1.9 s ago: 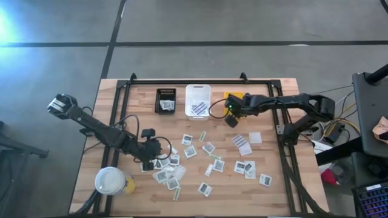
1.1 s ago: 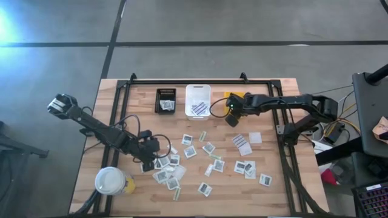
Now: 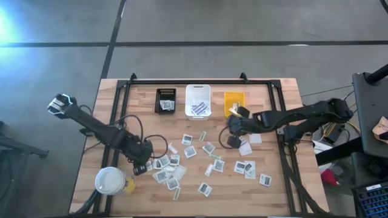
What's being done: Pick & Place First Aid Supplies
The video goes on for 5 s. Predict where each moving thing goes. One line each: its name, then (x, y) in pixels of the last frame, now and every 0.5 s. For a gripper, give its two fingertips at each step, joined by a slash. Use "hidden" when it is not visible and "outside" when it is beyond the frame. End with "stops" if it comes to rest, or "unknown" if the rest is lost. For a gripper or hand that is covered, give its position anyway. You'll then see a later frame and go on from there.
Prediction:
white square wipe packet: (147, 166) (147, 166) (147, 166) hidden hidden hidden hidden hidden (166, 114) (166, 102) (167, 103)
robot's left gripper: (143, 159)/(144, 164) (142, 159)/(143, 164) (144, 160)/(144, 165) (144, 160)/(145, 163) (145, 162)/(145, 162) (142, 160)/(142, 160) (147, 150)/(147, 150) (153, 135)/(153, 135) (162, 111)/(162, 111) (163, 103)/(163, 103) (163, 103)/(163, 103)
robot's right gripper: (227, 128)/(227, 127) (226, 128)/(226, 127) (226, 128)/(226, 127) (226, 128)/(226, 127) (226, 128)/(226, 127) (226, 128)/(226, 127) (226, 129)/(226, 127) (226, 131)/(226, 130) (226, 132)/(226, 130) (226, 131)/(226, 129) (224, 137)/(225, 136)

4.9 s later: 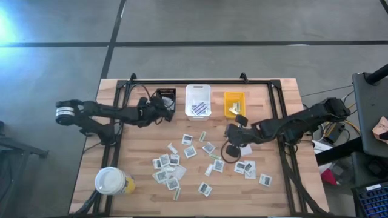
robot's left gripper: (163, 103)/(163, 103) (161, 101)/(163, 102) (165, 97)/(169, 100) (173, 110)/(175, 114) (176, 134)/(176, 139) (170, 140)/(170, 145) stops
robot's right gripper: (224, 136)/(225, 135) (224, 138)/(224, 137) (224, 139)/(225, 138) (229, 143)/(229, 142) (233, 146)/(234, 144) (238, 157)/(239, 156) (245, 172)/(245, 171) (247, 173)/(247, 171) (244, 182)/(243, 177) (244, 181)/(243, 176) (242, 175)/(241, 172)

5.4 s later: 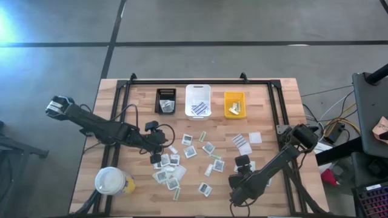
white square wipe packet: (240, 167) (240, 167) (239, 165) (238, 162) (233, 160) (218, 161) (204, 161) (198, 159) (195, 157) hidden hidden
robot's left gripper: (168, 141)/(168, 145) (168, 141)/(168, 145) (168, 141)/(168, 145) (168, 141)/(168, 145) (168, 141)/(168, 145) (173, 141)/(173, 147) (180, 145)/(178, 154) (190, 150)/(188, 159) (194, 152)/(192, 161) (193, 155)/(193, 155) (192, 149)/(191, 149)
robot's right gripper: (243, 173)/(243, 171) (244, 173)/(244, 171) (242, 170)/(242, 169) (241, 166)/(241, 166) (236, 164)/(236, 164) (220, 166)/(220, 166) (207, 164)/(207, 164) (202, 164)/(202, 164) (199, 158)/(199, 158) (197, 155)/(197, 155) (200, 152)/(200, 148)

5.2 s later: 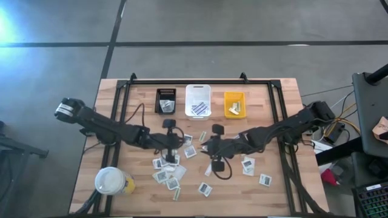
robot's left gripper: (186, 139)/(186, 139) (171, 115)/(171, 115) (163, 102)/(163, 102) (165, 100)/(165, 100) (166, 104)/(166, 104) (167, 100)/(167, 100) (163, 92)/(167, 95) (163, 90)/(166, 94) (169, 113)/(170, 118) (176, 138)/(176, 144) (176, 142)/(176, 147)
robot's right gripper: (202, 151)/(202, 146) (206, 146)/(206, 141) (212, 134)/(213, 131) (214, 126)/(215, 123) (216, 123)/(217, 121) (217, 128)/(218, 125) (216, 130)/(217, 125) (215, 130)/(217, 125) (211, 133)/(213, 129) (209, 138)/(210, 135) (211, 155)/(211, 152)

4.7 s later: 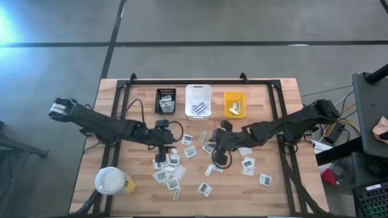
robot's left gripper: (176, 141)/(176, 146) (176, 142)/(176, 147) (170, 143)/(171, 149) stops
robot's right gripper: (208, 145)/(209, 142) (212, 158)/(211, 155) (216, 160)/(216, 157) (216, 162)/(215, 158) (211, 161)/(210, 156) (211, 158)/(210, 154) (212, 154)/(212, 154) (213, 153)/(213, 153) (212, 144)/(212, 144) (219, 128)/(219, 128) (225, 111)/(225, 111)

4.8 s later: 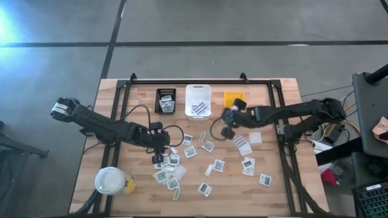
robot's left gripper: (168, 142)/(168, 148) (168, 142)/(168, 148) (168, 142)/(169, 148) (169, 142)/(169, 148) (169, 142)/(169, 148) (169, 143)/(169, 148) (167, 150)/(167, 155) (158, 156)/(160, 160) (160, 156)/(161, 160) (159, 158)/(161, 162) (162, 155)/(164, 159)
robot's right gripper: (223, 117)/(223, 117) (227, 104)/(227, 104) (231, 105)/(231, 105) (233, 105)/(233, 105) (231, 106)/(234, 104) (220, 115)/(222, 113) (218, 131)/(218, 129) stops

